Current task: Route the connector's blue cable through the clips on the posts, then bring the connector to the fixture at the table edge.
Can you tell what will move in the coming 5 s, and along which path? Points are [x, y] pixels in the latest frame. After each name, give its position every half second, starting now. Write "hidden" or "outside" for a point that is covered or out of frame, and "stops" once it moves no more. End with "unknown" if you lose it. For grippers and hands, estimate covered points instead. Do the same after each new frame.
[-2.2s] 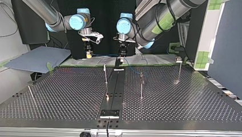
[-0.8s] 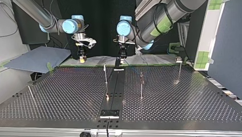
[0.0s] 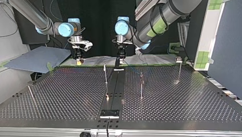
blue cable: [125, 63] [125, 63] [124, 63] [123, 64] [122, 65] [121, 67] [121, 68] [121, 69] [120, 69] [119, 69] [118, 71]
small black connector: [82, 61] [82, 61] [81, 62] [80, 63] [79, 64] [78, 64] [77, 65] [77, 66] [75, 66] [73, 66] [71, 68]
robot's left gripper: [121, 62] [121, 63] [120, 62] [119, 63] [119, 65] [117, 65] [117, 67] [118, 68] [119, 70] [120, 72] [119, 72]
robot's right gripper: [80, 62] [80, 62] [79, 62] [78, 63] [77, 64] [76, 64] [76, 65] [75, 66] [74, 66] [72, 67] [70, 68]

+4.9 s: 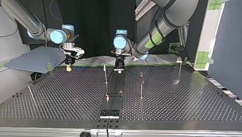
small black connector: [71, 67] [69, 68] [68, 70] [67, 70] [69, 71] [71, 72] [72, 73] stops
robot's left gripper: [120, 72] [120, 75] [120, 75] [121, 75] [121, 75] [121, 75] [121, 74] [118, 74] [115, 73] [113, 66] [111, 63]
robot's right gripper: [70, 68] [67, 69] [65, 70] [65, 71] [67, 71] [69, 73] [71, 74] stops

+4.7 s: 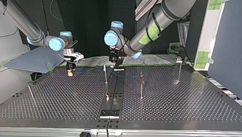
robot's left gripper: [113, 65] [109, 63] [108, 61] [108, 61] [108, 61] [107, 61] [106, 56] [100, 45] [103, 49] [111, 56] [112, 52]

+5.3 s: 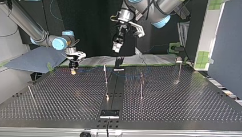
blue cable: [120, 76] [120, 76] [120, 76] [121, 76] [121, 76] [119, 74] [117, 73] [113, 70] [107, 68] [104, 68] [102, 68]
small black connector: [76, 71] [76, 71] [77, 71] [78, 71] [78, 71] [75, 72] [71, 74] [61, 76] [47, 79] [36, 80] [30, 80]
robot's left gripper: [115, 50] [120, 45] [125, 37] [130, 30] [138, 26] stops
robot's right gripper: [75, 71] [75, 71] [76, 71] [76, 71] [77, 71] [78, 71] [71, 73] [61, 75] [46, 79] [26, 81] [29, 79]

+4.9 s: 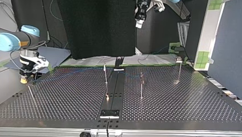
small black connector: [29, 79] [34, 81] [33, 79] [32, 77] [31, 76] [32, 78] [33, 78] [34, 79] [34, 79] stops
robot's right gripper: [27, 79] [31, 81] [30, 78] [30, 76] [28, 76] [29, 78] [29, 79] [31, 79] [32, 80] stops

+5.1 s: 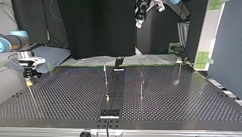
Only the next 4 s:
robot's right gripper: [32, 82] [32, 82] [31, 82] [30, 81] [26, 81] [22, 78] [23, 73] [23, 71] [38, 65]

